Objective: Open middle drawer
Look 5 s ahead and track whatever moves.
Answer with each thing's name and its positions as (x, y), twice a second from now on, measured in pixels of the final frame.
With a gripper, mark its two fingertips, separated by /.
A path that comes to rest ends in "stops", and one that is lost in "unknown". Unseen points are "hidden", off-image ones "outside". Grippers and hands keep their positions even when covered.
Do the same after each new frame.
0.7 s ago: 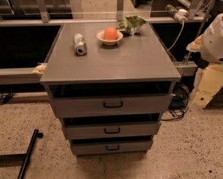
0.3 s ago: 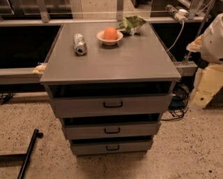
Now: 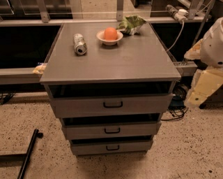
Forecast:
robot gripper: (185, 102)/(189, 107) (173, 98)/(174, 106) (167, 102)/(167, 109) (165, 109)/(165, 115) (162, 117)/(163, 120) (155, 124)/(155, 128) (147, 132)/(148, 135) (145, 135)/(146, 138) (140, 138)/(141, 141) (136, 138)/(137, 141) (136, 130)/(137, 148)

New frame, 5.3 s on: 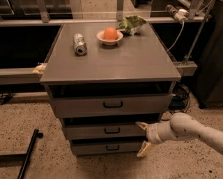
gray drawer with black handle: (111, 127) (111, 127) (111, 127) (111, 127) (111, 127) (111, 127) (111, 127) (111, 128) (111, 129) (111, 132) (111, 135)
robot gripper: (136, 123)/(138, 156) (137, 120)/(139, 157) (137, 119)/(140, 156) (136, 118)/(139, 154) (135, 117)/(138, 152) (135, 117)/(138, 150) (134, 117)/(137, 150) (134, 118)/(137, 151) (135, 120)/(138, 154) (138, 125)/(142, 159) (141, 129)/(146, 163)

